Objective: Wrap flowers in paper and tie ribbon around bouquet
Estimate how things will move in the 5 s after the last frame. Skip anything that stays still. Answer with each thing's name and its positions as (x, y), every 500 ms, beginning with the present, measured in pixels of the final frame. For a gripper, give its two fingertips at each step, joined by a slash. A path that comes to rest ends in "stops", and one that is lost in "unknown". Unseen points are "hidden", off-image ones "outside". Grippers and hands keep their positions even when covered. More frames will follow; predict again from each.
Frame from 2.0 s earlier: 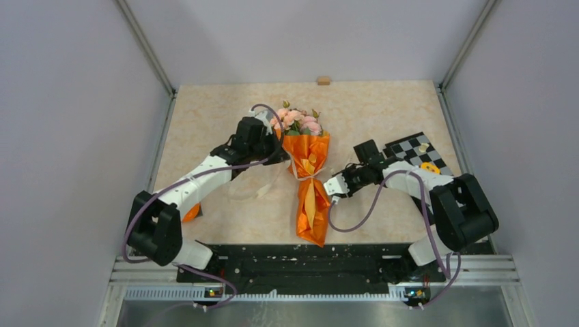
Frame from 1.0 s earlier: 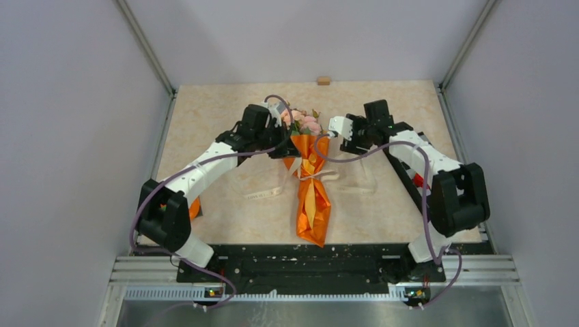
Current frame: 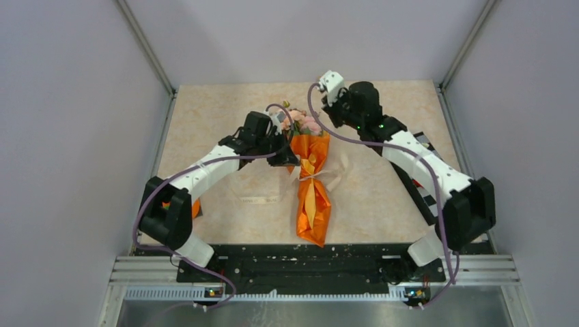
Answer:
cream ribbon: (303, 175) (291, 150) (292, 158) (293, 167) (294, 175) (294, 175) (293, 174) (289, 174) (285, 176) (282, 178) (280, 177)
robot's left gripper: (299, 163)/(299, 163) (300, 163)/(300, 163) (302, 170)/(302, 170) (302, 167)/(302, 167) (308, 163)/(308, 163) (308, 162)/(308, 162) (307, 162)/(308, 162) (255, 172)/(278, 163) (214, 171)/(237, 164) (218, 170)/(236, 166) (225, 165)/(227, 165)
robot's right gripper: (325, 108)/(326, 108) (243, 67)/(243, 66) (213, 111)/(219, 104) (260, 107)/(277, 93) (316, 167)/(329, 159) (296, 175)/(308, 168) (305, 168)/(305, 168) (306, 168)/(306, 168) (303, 175)/(303, 175) (306, 172)/(306, 171) (308, 168)/(308, 168)

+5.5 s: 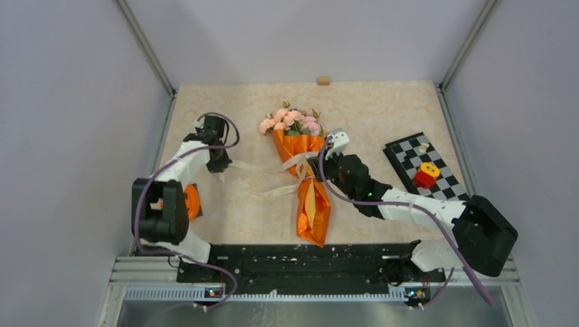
cream ribbon: (279, 176) (290, 173) (303, 173) (305, 175) (308, 177) (309, 179) (319, 192) (319, 194) stops
robot's left gripper: (222, 170)/(222, 170) (271, 180)/(271, 180) (335, 213)/(335, 213) (368, 241)/(368, 241) (384, 257)/(384, 257) (376, 219)/(388, 248) (305, 188)/(326, 211) (269, 172)/(293, 176) (274, 174)/(298, 175) (287, 175)/(309, 178) (292, 179)/(314, 181)
robot's right gripper: (309, 158)/(309, 158) (307, 147)/(307, 147) (308, 139)/(308, 139) (316, 133)/(316, 133) (314, 134)/(314, 134) (316, 135)/(316, 135) (315, 149)/(315, 149) (312, 178)/(313, 178) (314, 210)/(314, 209) (311, 216)/(315, 212) (320, 209)/(329, 200)

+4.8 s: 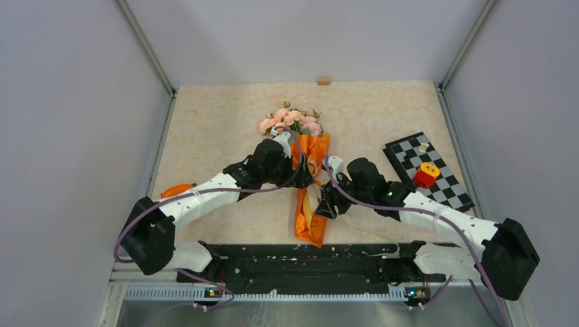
robot's left gripper: (291, 178)/(313, 180) (293, 181)/(315, 184) (295, 183)/(316, 187) (294, 184)/(315, 189) (294, 186)/(315, 191) (296, 192)/(316, 196) (298, 197)/(313, 200) (297, 199)/(309, 201) (296, 201)/(307, 203) (296, 200)/(309, 204) (286, 176)/(309, 179)
robot's right gripper: (315, 212)/(323, 204) (330, 198)/(344, 190) (334, 215)/(348, 209) (332, 210)/(342, 205) (333, 207)/(339, 204) (332, 208)/(340, 204) (327, 203)/(337, 197) (329, 205)/(340, 199) (338, 195)/(342, 193) (337, 173)/(337, 173) (325, 168)/(325, 168)

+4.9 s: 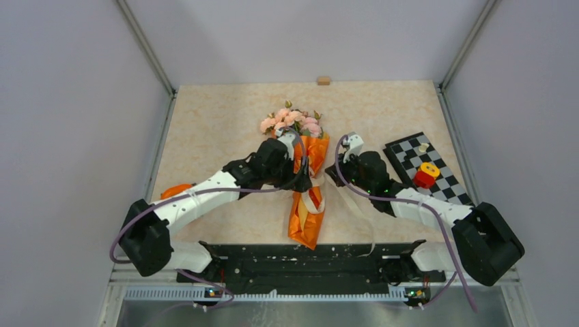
cream ribbon: (323, 197) (313, 193) stops
robot's left gripper: (287, 181)/(310, 185) (287, 175)/(303, 176) (300, 174)/(300, 174) (305, 175)/(305, 175) (296, 174)/(310, 174) (285, 171)/(297, 168) (296, 173)/(303, 171) (300, 175)/(304, 174) (302, 175)/(302, 175) (300, 173)/(300, 173) (297, 176)/(297, 176)
robot's right gripper: (326, 168)/(327, 168) (316, 170)/(316, 170) (307, 175)/(308, 175) (306, 168)/(306, 168) (302, 170)/(302, 169) (301, 170)/(302, 170) (300, 171)/(300, 171) (299, 173)/(299, 173) (301, 172)/(302, 172) (314, 181)/(323, 178) (316, 190)/(326, 184)

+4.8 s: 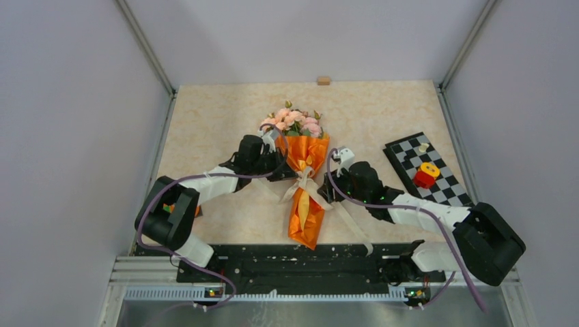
cream ribbon: (313, 194) (311, 192) (309, 190) (305, 188) (299, 186) (295, 185) (295, 186) (297, 188) (300, 189) stops
robot's left gripper: (297, 175)/(297, 175) (296, 174)/(296, 174) (295, 175)/(295, 175) (286, 163)/(286, 163) (255, 156)/(255, 156) (243, 155)/(243, 155) (242, 157)/(242, 157) (237, 153)/(256, 141) (275, 156)/(295, 154) (283, 164)/(303, 163) (285, 167)/(304, 166)
robot's right gripper: (318, 190)/(328, 184) (313, 193)/(322, 185) (315, 194)/(319, 190) (321, 196)/(322, 196) (327, 204)/(328, 204) (335, 203)/(335, 203) (335, 207)/(336, 207) (328, 208)/(338, 203) (337, 185)/(355, 180) (323, 194)/(337, 185) (316, 201)/(325, 191)

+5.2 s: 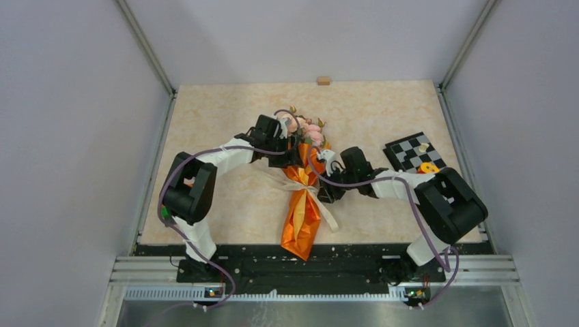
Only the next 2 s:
robot's right gripper: (316, 199)/(320, 194) (320, 200)/(320, 200) (330, 208)/(330, 208) (347, 214)/(347, 214) (347, 207)/(360, 205)

